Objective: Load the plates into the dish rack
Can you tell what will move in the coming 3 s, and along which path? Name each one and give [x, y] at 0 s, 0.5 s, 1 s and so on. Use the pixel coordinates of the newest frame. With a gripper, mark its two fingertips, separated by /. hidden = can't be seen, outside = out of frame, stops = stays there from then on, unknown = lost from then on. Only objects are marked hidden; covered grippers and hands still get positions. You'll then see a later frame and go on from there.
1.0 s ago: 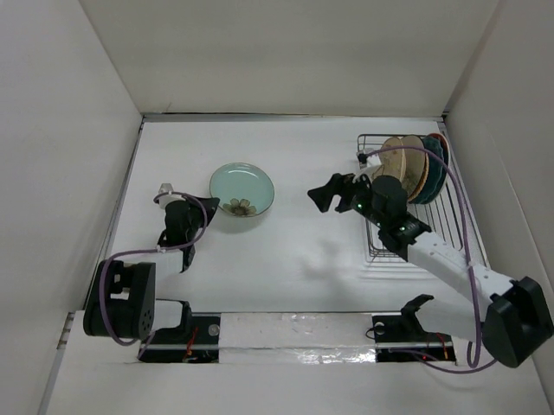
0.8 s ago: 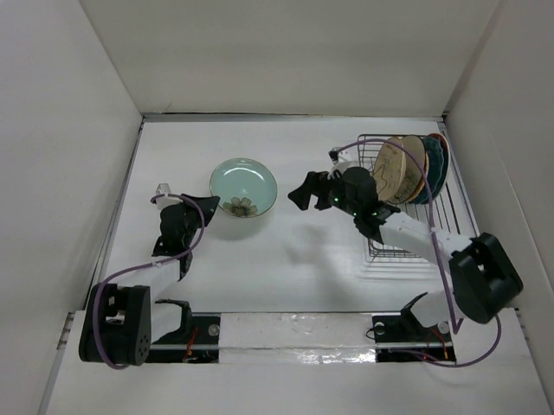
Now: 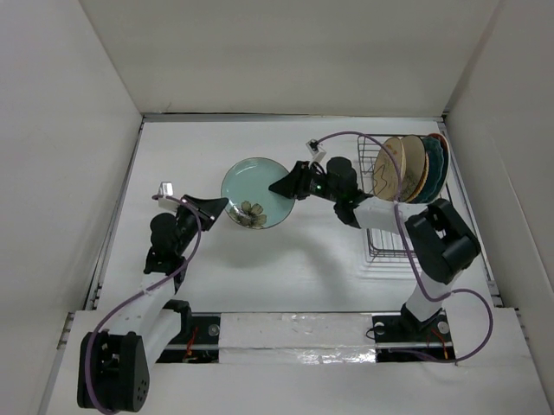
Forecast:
light green plate with flower: [258, 193] [300, 172] [369, 140] [385, 148] [377, 165] [377, 171] [382, 171]
robot's left gripper: [225, 199]/[226, 197] [217, 184]/[228, 181] [229, 196]/[248, 207] [223, 200]/[244, 210] [219, 198]/[242, 208] [217, 197]/[241, 206] [216, 197]/[240, 203]
robot's right gripper: [269, 187]/[273, 187] [301, 173]/[302, 173] [404, 130]/[407, 130] [400, 135]/[404, 135] [387, 158]/[391, 158] [374, 161]/[394, 160] [387, 142]/[408, 143]

